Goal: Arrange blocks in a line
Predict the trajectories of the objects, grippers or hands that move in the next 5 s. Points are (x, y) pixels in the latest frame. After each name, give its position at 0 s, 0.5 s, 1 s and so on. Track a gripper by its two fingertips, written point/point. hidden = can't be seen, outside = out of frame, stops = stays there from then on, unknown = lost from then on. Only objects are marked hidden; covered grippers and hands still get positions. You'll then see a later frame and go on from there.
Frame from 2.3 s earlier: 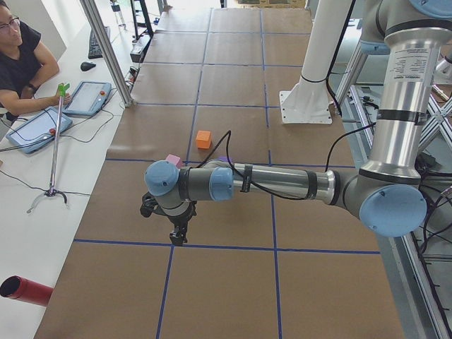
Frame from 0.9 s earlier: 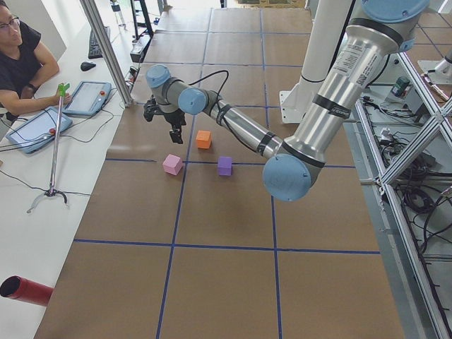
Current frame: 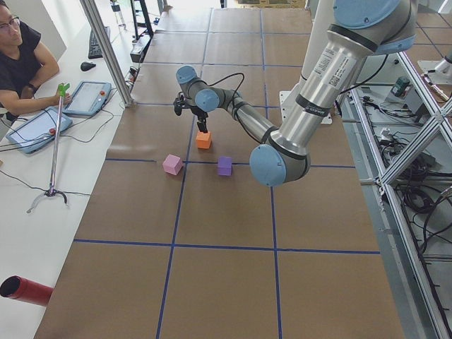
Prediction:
orange block: (203, 140) (203, 140) (203, 140) (203, 140) (203, 140) (201, 140) (195, 141) (189, 142) (189, 147) (192, 153) (194, 160)
black robot gripper: (204, 132)/(203, 128) (204, 138)/(203, 133) (202, 142)/(202, 136) (200, 144)/(201, 138) (201, 144)/(202, 138) (199, 145)/(200, 139) (192, 145)/(194, 139) (186, 145)/(187, 139) (186, 151)/(188, 144) (188, 158)/(190, 151) (191, 165)/(193, 158)

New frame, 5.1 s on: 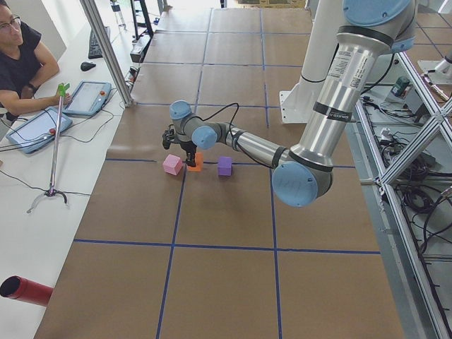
black robot gripper: (191, 167)/(194, 160) (194, 169)/(196, 162) (194, 169)/(196, 163) (193, 170)/(195, 163) (187, 163)/(189, 157) (183, 173)/(185, 168) (182, 208)/(185, 202) (181, 243)/(184, 237) (180, 253)/(184, 246) stops

